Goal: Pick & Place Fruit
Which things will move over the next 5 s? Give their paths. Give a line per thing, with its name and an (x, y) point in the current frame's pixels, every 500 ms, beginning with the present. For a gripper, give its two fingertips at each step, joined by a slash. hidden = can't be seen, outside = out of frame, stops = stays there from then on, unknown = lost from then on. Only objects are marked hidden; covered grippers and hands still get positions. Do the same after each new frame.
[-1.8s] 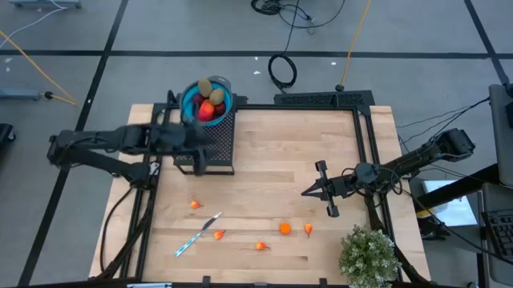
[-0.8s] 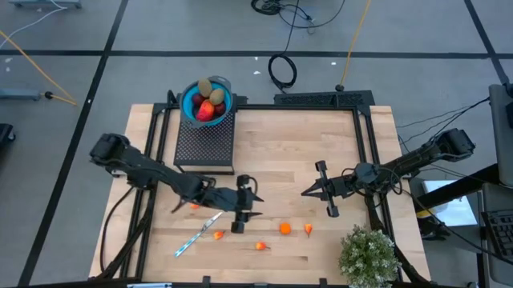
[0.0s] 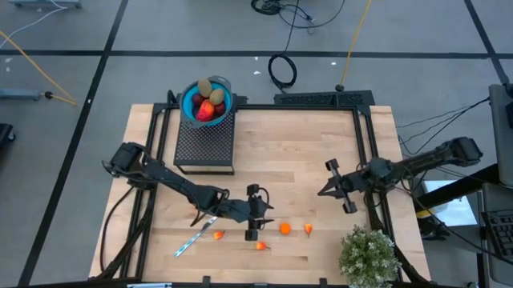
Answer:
small orange tangerine: (285, 229) (285, 229) (285, 229) (285, 229) (285, 229) (285, 228) (285, 228) (281, 218) (250, 247) (221, 276) (228, 282)
robot's left gripper: (274, 210)/(273, 221) (281, 210)/(281, 221) (284, 210)/(284, 221) (288, 216)/(287, 231) (286, 216)/(286, 233) (287, 216)/(286, 234) (289, 218)/(288, 232) (282, 216)/(282, 223) (255, 249)/(248, 255) (226, 279)/(216, 281) (233, 286)/outside
robot's right gripper: (317, 194)/(317, 194) (316, 182)/(316, 182) stops

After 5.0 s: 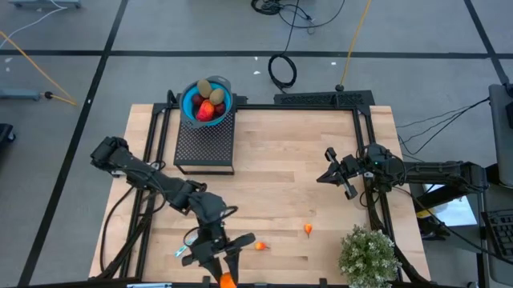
small orange tangerine: (228, 282) (236, 260) (244, 238) (250, 220) hidden (195, 96) (198, 91) (206, 96) (207, 99) (208, 102) (208, 105)
robot's left gripper: (233, 286)/outside outside (242, 282)/(232, 286) (251, 196)/(250, 204) (228, 132)/(232, 139) (190, 89)/(197, 95) (198, 88)/(204, 93) (208, 98)/(213, 102) (205, 104)/(210, 107) (202, 101)/(210, 107) (201, 104)/(211, 111)

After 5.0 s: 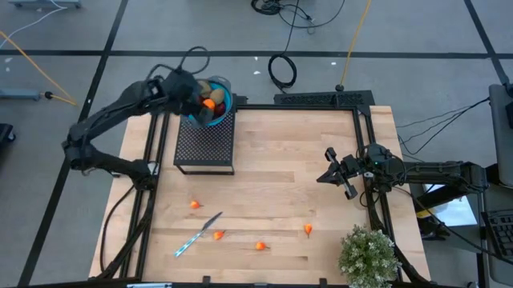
robot's left gripper: (201, 104)/(211, 111) (196, 149)/(205, 158) (192, 173)/(200, 185) (192, 190)/(197, 203) (188, 193)/(188, 207) (192, 194)/(192, 207) (196, 195)/(196, 208) (196, 196)/(196, 209) (194, 198)/(194, 211) (194, 201)/(194, 209) (197, 202)/(197, 209)

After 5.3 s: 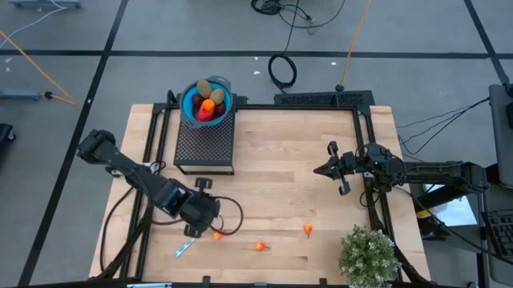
red-yellow cherry: hidden (217, 262) (224, 258) (234, 253) (232, 234) (224, 205) (210, 150) (199, 121) (190, 98) hidden hidden
robot's left gripper: (213, 205)/(211, 212) (229, 242)/(223, 248) (214, 272)/(206, 276) (238, 255)/(233, 262) (242, 250)/(237, 258) (226, 198)/(225, 206) (208, 141)/(211, 147) (180, 103)/(186, 108) (190, 95)/(195, 99) (189, 100)/(195, 103) (191, 101)/(196, 104)

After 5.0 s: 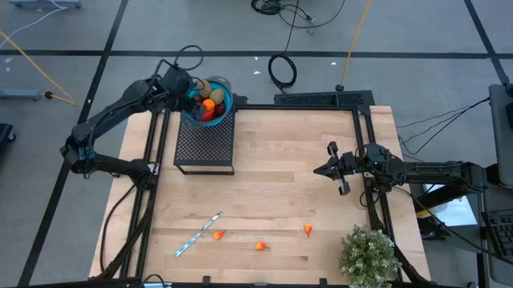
robot's left gripper: (191, 101)/(196, 104) (189, 100)/(198, 106) (194, 108)/(202, 116) (211, 151)/(213, 163) (219, 191)/(219, 205) (224, 214)/(222, 227) (222, 226)/(221, 238) (218, 227)/(218, 240) (218, 229)/(217, 240) (219, 230)/(218, 236) (233, 244)/(230, 250)

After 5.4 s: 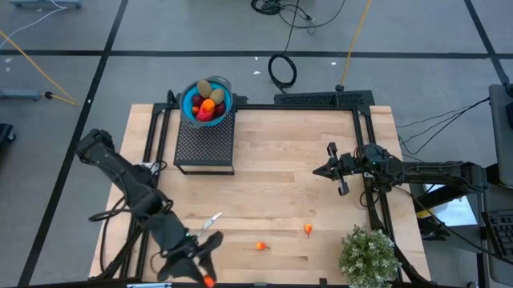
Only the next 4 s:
red-yellow cherry: (208, 281) (202, 284) (205, 286) (216, 278) (215, 237) (207, 179) (198, 120) hidden hidden
robot's left gripper: (215, 282)/(208, 286) outside (218, 286)/outside outside (234, 225)/(231, 232) (218, 138)/(221, 144) (192, 99)/(197, 104) (196, 94)/(200, 98) (193, 101)/(198, 104)

